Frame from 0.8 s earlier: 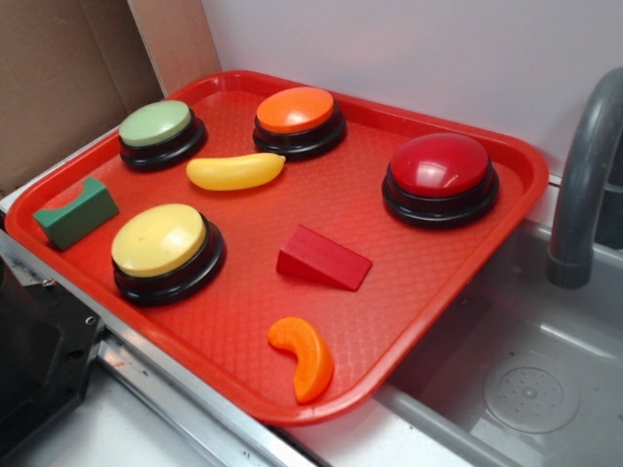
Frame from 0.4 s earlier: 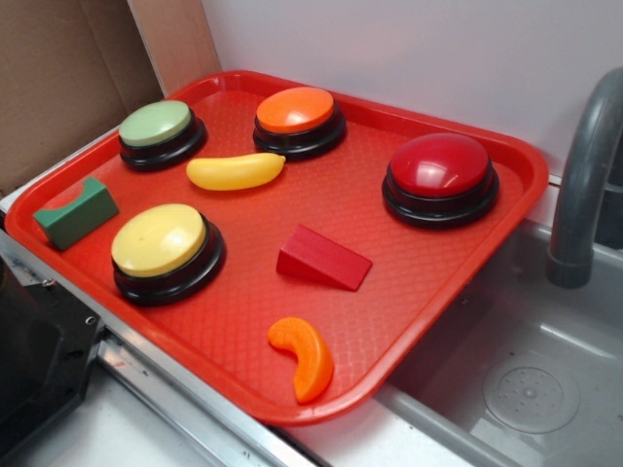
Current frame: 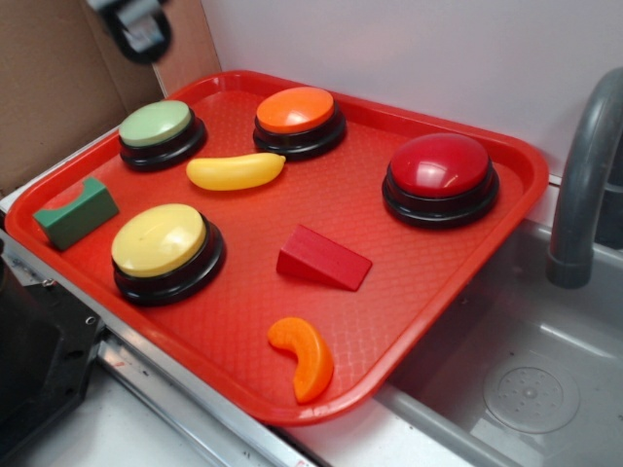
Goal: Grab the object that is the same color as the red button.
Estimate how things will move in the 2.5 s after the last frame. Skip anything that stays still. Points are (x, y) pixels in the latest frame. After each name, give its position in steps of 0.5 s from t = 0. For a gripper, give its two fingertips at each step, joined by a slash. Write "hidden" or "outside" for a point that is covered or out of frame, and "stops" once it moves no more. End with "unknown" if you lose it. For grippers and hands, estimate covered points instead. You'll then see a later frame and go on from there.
red wedge block: (322, 259) (322, 259) (322, 259) (320, 266) (317, 279) (312, 278)
robot's right gripper: (132, 11)/(159, 47) (278, 124)/(253, 188) (313, 203)/(267, 254) (326, 251)/(284, 309) (320, 267)/(290, 322) (317, 272)/(295, 318)

